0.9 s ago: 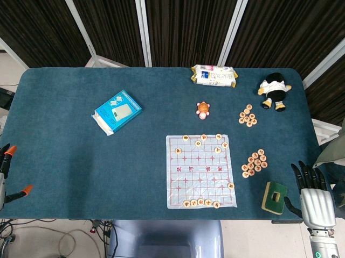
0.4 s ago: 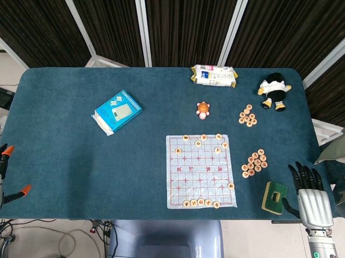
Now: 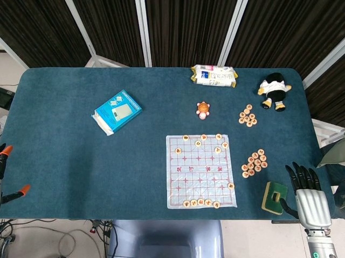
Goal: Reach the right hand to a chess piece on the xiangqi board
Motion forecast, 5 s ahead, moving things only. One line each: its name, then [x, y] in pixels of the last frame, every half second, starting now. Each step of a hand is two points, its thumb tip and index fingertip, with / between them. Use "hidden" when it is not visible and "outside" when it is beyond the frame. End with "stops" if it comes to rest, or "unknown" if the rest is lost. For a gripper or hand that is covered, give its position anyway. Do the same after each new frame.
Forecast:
right robot hand: [281, 199]/[286, 166] [271, 190]/[272, 156] [246, 174]/[243, 145] [222, 161]/[218, 137] [213, 156]/[210, 137] [214, 155]/[212, 141] [217, 155]/[216, 142] [217, 155]/[216, 145] stops

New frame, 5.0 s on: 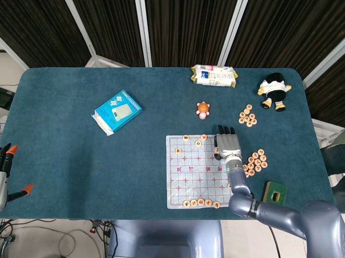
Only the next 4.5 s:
right robot hand: [216, 154]/[216, 147] [217, 153]/[217, 147] [218, 153]/[218, 147] [216, 153]/[216, 146] [212, 152]/[212, 146] [210, 153]/[210, 146] [211, 154]/[211, 147] [211, 154]/[210, 146] [210, 155]/[209, 145] [227, 155]/[226, 133]

